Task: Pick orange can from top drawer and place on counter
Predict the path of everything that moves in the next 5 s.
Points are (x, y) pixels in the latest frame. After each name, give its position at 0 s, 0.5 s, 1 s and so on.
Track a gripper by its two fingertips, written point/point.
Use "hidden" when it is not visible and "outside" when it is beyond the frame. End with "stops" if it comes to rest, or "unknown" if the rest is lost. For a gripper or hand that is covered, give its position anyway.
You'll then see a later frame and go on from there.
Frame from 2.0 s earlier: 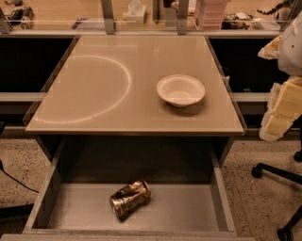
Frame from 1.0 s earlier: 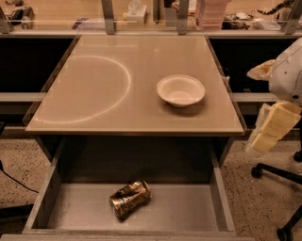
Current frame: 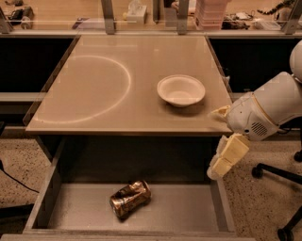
crumpled orange can: (131, 199) (131, 199) (131, 199) (131, 199) (131, 199) (131, 199) (131, 199) (131, 199) (130, 199) (126, 199) (121, 199)
robot gripper with yellow padded fingers: (211, 176)/(209, 114) (209, 192)/(209, 122) (191, 212)/(192, 142) (175, 221)/(178, 156) (172, 219)/(178, 156) (169, 218)/(177, 157) (159, 209)/(168, 151) (147, 210)/(159, 151) (134, 220)/(152, 159) (129, 218)/(143, 168) (124, 216)/(135, 178)

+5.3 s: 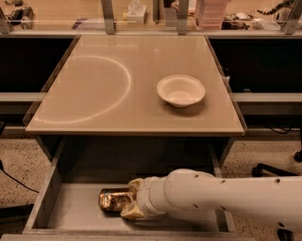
crumpled orange can: (118, 200) (118, 199) (119, 199) (122, 201) (131, 198) (136, 194) (128, 185) (114, 151) (91, 115) (78, 101) (84, 94)
robot gripper with yellow padded fingers: (121, 214)/(129, 184) (121, 214)/(129, 184) (122, 214)/(130, 184) (126, 218)/(134, 185) (136, 219)/(145, 180) (142, 217)/(151, 174) (137, 206)/(143, 165) (126, 169)/(127, 128) (107, 131)/(103, 90) (94, 116)/(90, 78) (98, 109)/(96, 72)

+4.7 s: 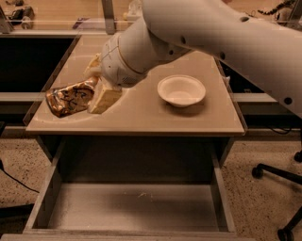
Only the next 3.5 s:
crumpled orange can: (73, 97) (89, 93) (100, 90) (105, 96) (107, 99) (107, 98) (108, 94) (111, 99)
robot gripper with yellow padded fingers: (89, 112)/(85, 73) (102, 107)/(101, 71) (112, 104)/(112, 72) (115, 109)/(116, 81) (115, 112)/(117, 85) (115, 110)/(117, 84) (114, 105)/(117, 80) (117, 119)/(123, 64)

